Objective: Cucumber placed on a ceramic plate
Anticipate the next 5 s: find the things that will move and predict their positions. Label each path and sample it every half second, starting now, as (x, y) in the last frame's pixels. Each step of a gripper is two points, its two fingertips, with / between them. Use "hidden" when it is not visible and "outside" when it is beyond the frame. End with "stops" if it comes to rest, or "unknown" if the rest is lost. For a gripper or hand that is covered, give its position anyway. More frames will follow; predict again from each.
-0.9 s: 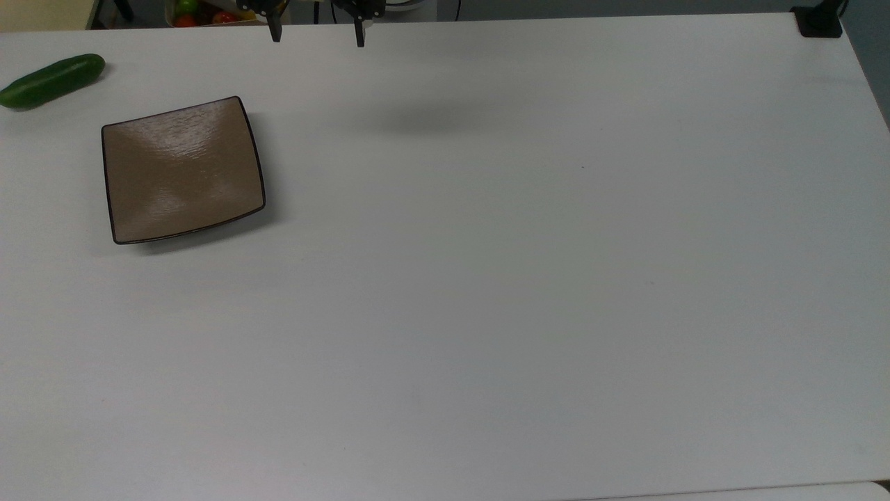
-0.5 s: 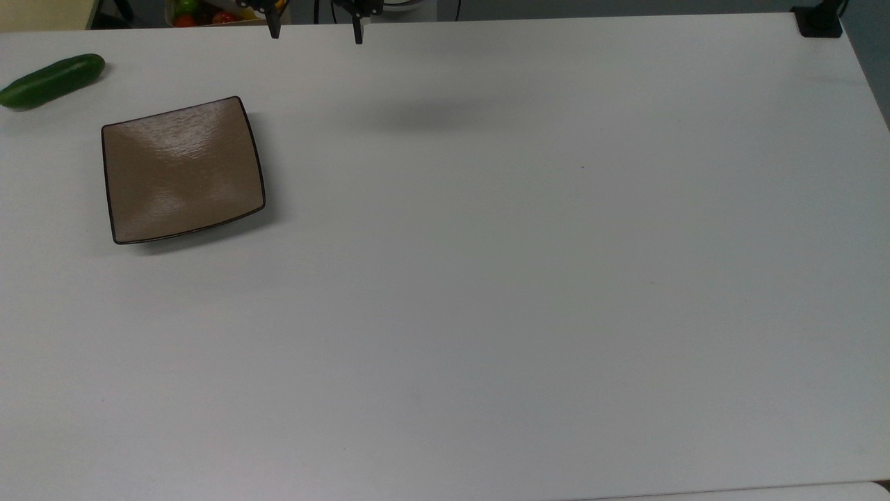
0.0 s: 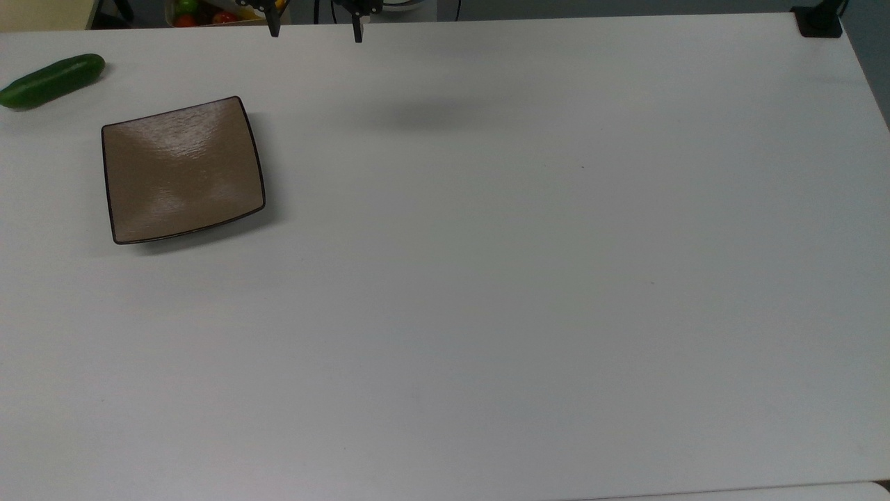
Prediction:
green cucumber: (51, 81) (51, 81) (51, 81) (51, 81) (51, 81) (51, 81) (49, 81) (29, 83) (54, 131) (131, 164) (170, 170)
gripper: (278, 36)/(353, 42) (230, 21)/(303, 34) (127, 1)/(189, 27) (48, 1)/(86, 38) (31, 34)/(58, 72) (37, 65)/(63, 102) (51, 84)/(63, 101) (30, 88)/(40, 104) (46, 131)/(52, 148) (106, 135)/(119, 169) (106, 127)/(125, 167)

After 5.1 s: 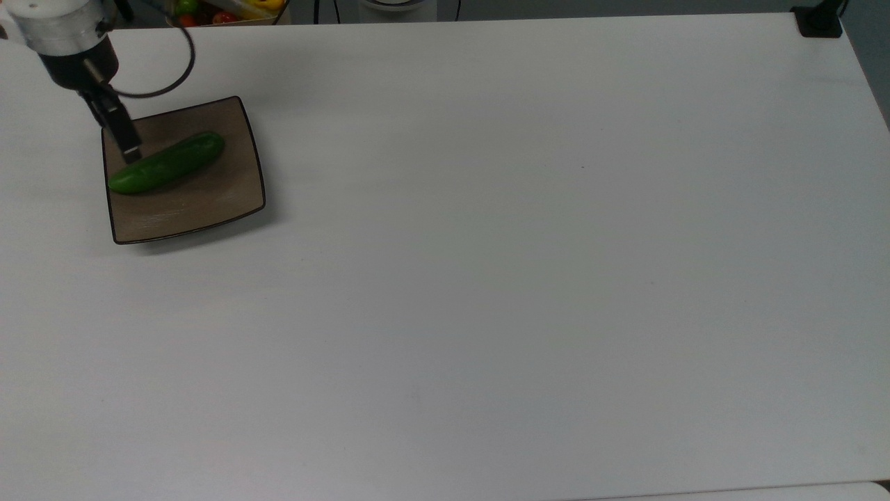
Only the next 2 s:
gripper: (105, 123)/(132, 161) (159, 50)/(221, 71) (259, 58)/(329, 72) (284, 63)/(355, 76) (286, 60)/(357, 71)

